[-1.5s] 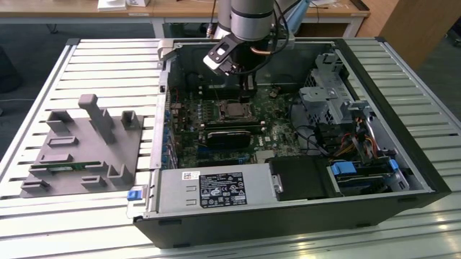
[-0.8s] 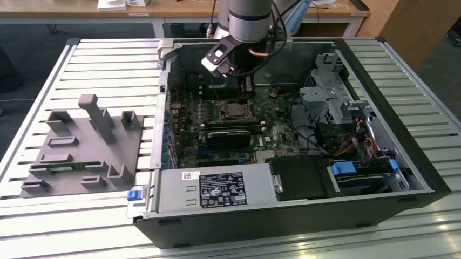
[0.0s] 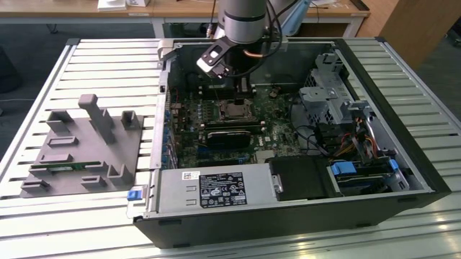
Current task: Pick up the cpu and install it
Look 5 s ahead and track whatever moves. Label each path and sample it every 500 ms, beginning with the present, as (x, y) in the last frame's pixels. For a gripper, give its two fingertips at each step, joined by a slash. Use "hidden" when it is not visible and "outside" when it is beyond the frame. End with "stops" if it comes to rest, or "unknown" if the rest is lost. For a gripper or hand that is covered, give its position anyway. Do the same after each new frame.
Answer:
gripper: (239, 108)/(239, 108) (238, 108)/(238, 108) (238, 108)/(238, 108) (236, 109)/(236, 108) (233, 110)/(233, 109) (233, 110)/(233, 110) (232, 110)/(232, 110) (231, 110)/(231, 110) (229, 111)/(229, 111) (227, 111)/(227, 111) (226, 112)/(226, 112)

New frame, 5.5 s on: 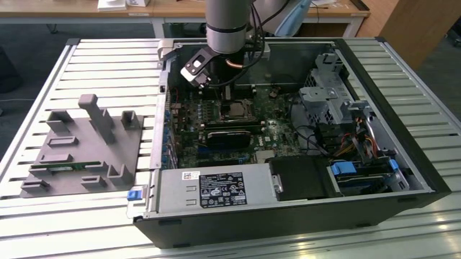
gripper: (226, 114)/(226, 113) (226, 115)/(225, 114) (225, 115)/(225, 115) (227, 115)/(227, 115) (228, 114)/(228, 114) (228, 112)/(228, 111) (231, 111)/(231, 111) (233, 111)/(233, 111) stops

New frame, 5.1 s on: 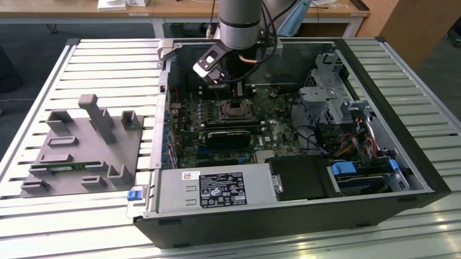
gripper: (235, 111)/(235, 111) (235, 110)/(235, 110) (235, 110)/(235, 110) (235, 109)/(235, 109) (235, 109)/(235, 109) (235, 109)/(235, 109) (235, 108)/(235, 108) (235, 107)/(235, 107) (236, 104)/(236, 104) (236, 100)/(236, 99) (236, 95)/(236, 95)

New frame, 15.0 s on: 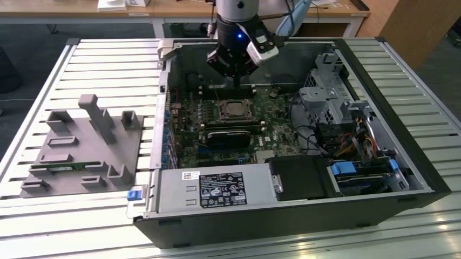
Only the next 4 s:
gripper: (236, 91)/(236, 91) (236, 91)/(235, 91) (235, 91)/(235, 91) (234, 90)/(234, 90) (231, 90)/(231, 90) (228, 91)/(228, 91) (226, 91)/(225, 91) stops

